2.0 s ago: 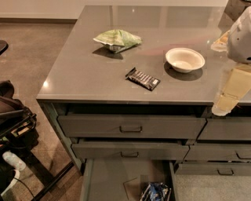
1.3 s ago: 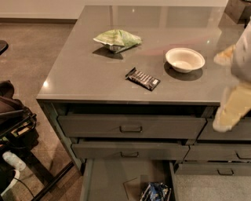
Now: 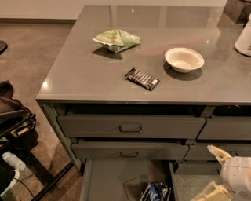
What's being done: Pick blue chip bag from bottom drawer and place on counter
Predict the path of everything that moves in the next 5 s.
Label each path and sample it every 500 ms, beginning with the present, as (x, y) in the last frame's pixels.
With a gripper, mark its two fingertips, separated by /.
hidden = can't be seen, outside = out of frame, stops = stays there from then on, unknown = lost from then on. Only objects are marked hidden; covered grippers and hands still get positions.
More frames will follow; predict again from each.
robot gripper with yellow fingers: (208, 147)/(191, 199) (205, 162)/(189, 199) (204, 176)/(188, 199) (199, 178)/(183, 199) (196, 176)/(180, 199) (189, 171)/(175, 199) (186, 169)/(173, 199) (178, 170)/(166, 199) (169, 171)/(159, 199) (168, 171)/(157, 199) (164, 172)/(153, 199)

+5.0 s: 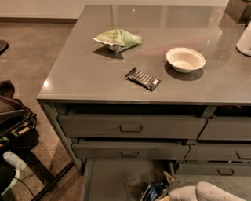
robot gripper with yellow fingers: (164, 172)/(153, 199) (161, 170)/(151, 199) (159, 171)/(150, 199) (158, 172)/(149, 199) (158, 174)/(149, 199) (156, 177)/(148, 199) (153, 181)/(148, 192) (153, 182)/(149, 191) (153, 183)/(149, 190) (157, 185)/(152, 191) (162, 186)/(156, 191)

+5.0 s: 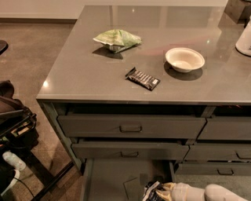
blue chip bag: (158, 194) (160, 192) (158, 188) (153, 183) (148, 177) (148, 172) (147, 166) (146, 133) (142, 99) (120, 80) (97, 62)
robot gripper with yellow fingers: (162, 186)/(156, 191) (163, 185)/(158, 190) (159, 181)/(155, 188) (153, 177)/(149, 185) (146, 173)/(144, 182) (145, 167)/(143, 177) (144, 162)/(142, 172) (144, 127)/(142, 138) (143, 90)/(140, 102) (122, 68)/(118, 81) (101, 46)/(96, 60)

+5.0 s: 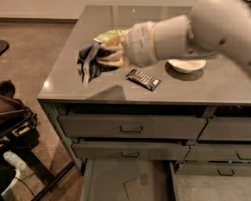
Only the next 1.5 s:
blue chip bag: (97, 62) (90, 69) (88, 71) (87, 72)
robot gripper with yellow fingers: (101, 46)/(96, 60) (93, 55)/(89, 67) (92, 57)/(87, 68) (91, 57)/(87, 69)

